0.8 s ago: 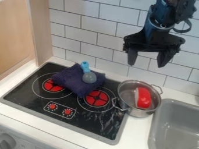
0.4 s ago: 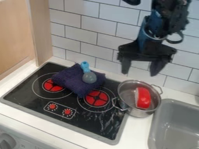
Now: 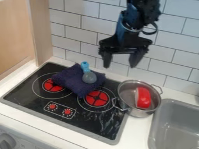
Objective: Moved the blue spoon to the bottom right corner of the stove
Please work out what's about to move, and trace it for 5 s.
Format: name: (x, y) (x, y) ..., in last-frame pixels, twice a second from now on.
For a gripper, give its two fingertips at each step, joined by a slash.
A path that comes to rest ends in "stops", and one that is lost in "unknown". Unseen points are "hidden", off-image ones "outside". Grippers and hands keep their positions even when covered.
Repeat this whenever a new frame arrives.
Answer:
blue spoon with grey bowl: (88, 74) (88, 74) (88, 74) (88, 74) (89, 74) (89, 75) (87, 70) (94, 67) (111, 83) (123, 102) (120, 116)
black robot gripper: (106, 68)/(132, 67) (95, 70)/(119, 69) (84, 72)/(106, 70) (78, 75)/(99, 73) (80, 78)/(98, 76) (81, 81)/(97, 78) (79, 76)/(95, 73) (86, 73)/(102, 70) (101, 89)/(119, 86) (113, 110)/(132, 107) (109, 125)/(129, 119)

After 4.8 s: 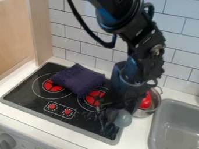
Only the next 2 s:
blue spoon with grey bowl: (121, 113) (117, 121) (113, 129) stops
black robot gripper: (110, 122)/(131, 116) (106, 130)/(127, 123) (103, 137)/(123, 130) (101, 136)/(125, 129) (98, 131)/(124, 124)

